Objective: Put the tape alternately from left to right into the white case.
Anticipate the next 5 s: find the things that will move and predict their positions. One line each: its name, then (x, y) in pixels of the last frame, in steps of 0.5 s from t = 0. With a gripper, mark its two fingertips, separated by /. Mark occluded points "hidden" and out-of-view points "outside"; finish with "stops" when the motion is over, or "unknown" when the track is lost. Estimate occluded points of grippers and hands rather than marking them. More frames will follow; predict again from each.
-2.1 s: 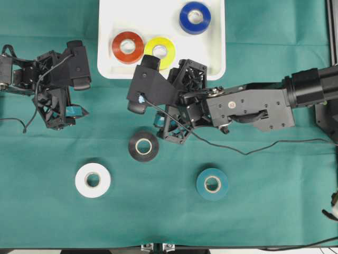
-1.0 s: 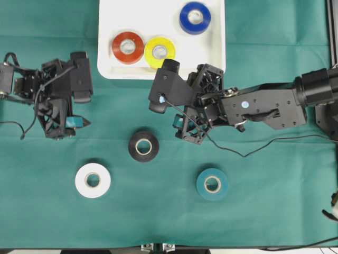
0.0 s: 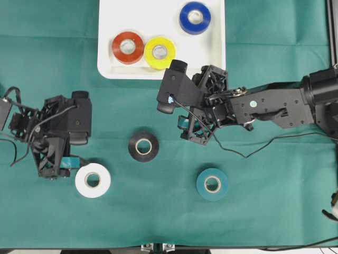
white tape roll: (93, 180) (93, 180) (93, 180) (93, 180) (94, 180) (94, 181) (100, 159) (113, 121) (128, 81) (147, 37) (155, 15)
robot's left gripper: (91, 133)/(89, 167) (92, 150)/(88, 184) (97, 153)/(94, 185) (99, 154)/(96, 185) (98, 167)/(98, 171) (97, 168)/(97, 171) (94, 163)/(93, 166) (111, 119)/(111, 122) (129, 63)/(129, 66) (152, 22)/(153, 25) outside/(159, 1)

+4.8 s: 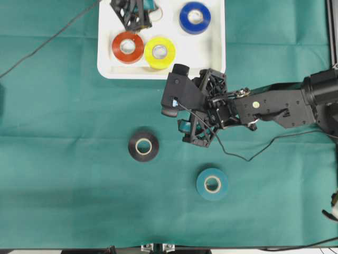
robot's left gripper: outside/(159, 2) outside/(159, 2) outside/(160, 8) outside/(162, 20) outside/(158, 19) (131, 17)/(130, 54) (107, 49)/(104, 87) (94, 68)/(91, 105) (93, 72)/(90, 109) stops
robot's right gripper: (177, 123)/(187, 97) (177, 122)/(187, 96) (177, 122)/(187, 95) (177, 122)/(187, 95) (177, 122)/(187, 95) (177, 122)/(187, 95) (177, 122)/(187, 95) (177, 121)/(186, 94) (176, 121)/(185, 94) (184, 136)/(191, 108) (199, 159)/(201, 130)

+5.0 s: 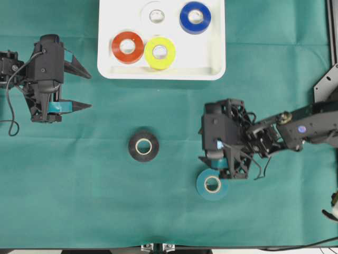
teal tape roll: (212, 184) (212, 184) (212, 184) (212, 184) (212, 184) (210, 185) (208, 169) (193, 132) (170, 80) (151, 46) (137, 28)
robot's right gripper: (200, 160)/(202, 131) (212, 178)/(211, 149) (212, 186)/(211, 158) (211, 187)/(211, 159) (209, 179)/(209, 169) (208, 179)/(208, 169) (208, 165)/(208, 155) (190, 126)/(192, 116) (169, 73)/(172, 63) (147, 36)/(150, 26) (137, 18)/(141, 9)

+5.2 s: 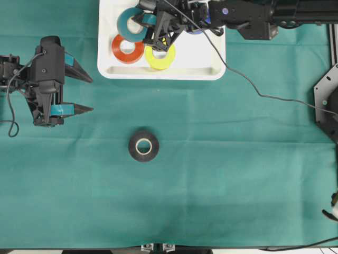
teal tape roll: (133, 25) (132, 22) (130, 21) (128, 18) (126, 16) stops
robot's left gripper: (93, 77)/(92, 113) (93, 77)/(92, 113) (93, 77)/(92, 113) (93, 77)/(92, 113) (93, 77)/(92, 113) (93, 77)/(92, 113) (93, 77)/(92, 113) (94, 77)/(93, 113) (94, 77)/(93, 113) (97, 86)/(95, 122) (120, 101)/(122, 135)
robot's right gripper: (134, 17)/(138, 9) (132, 13)/(136, 5) (130, 12)/(134, 3) (126, 22)/outside (126, 22)/outside (133, 32)/(144, 5) (147, 63)/(155, 33) (172, 96)/(175, 65) (188, 107)/(189, 75) stops

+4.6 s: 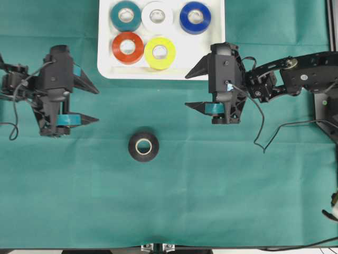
black tape roll: (144, 147) (144, 147) (144, 147) (144, 147) (144, 147) (143, 145) (142, 144) (138, 144) (139, 129) (143, 90) (148, 58)
robot's left gripper: (99, 89)/(98, 124) (124, 105)/(128, 138) (137, 120)/(143, 152) (140, 121)/(147, 152) (143, 122)/(149, 150) (144, 133)/(144, 135) (144, 133)/(145, 135) (142, 133)/(142, 135) (142, 120)/(143, 122) (146, 76)/(147, 78) (151, 40)/(151, 43)

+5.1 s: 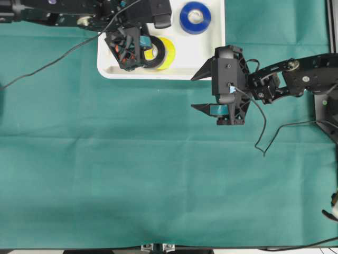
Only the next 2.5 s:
black tape roll: (149, 52) (166, 50) (181, 51) (193, 49) stops
robot's left gripper: (153, 39)/(153, 42) (172, 37)/(172, 39) (192, 34)/(192, 37) (195, 31)/(195, 50) (196, 24)/(196, 59) (192, 33)/(191, 67)

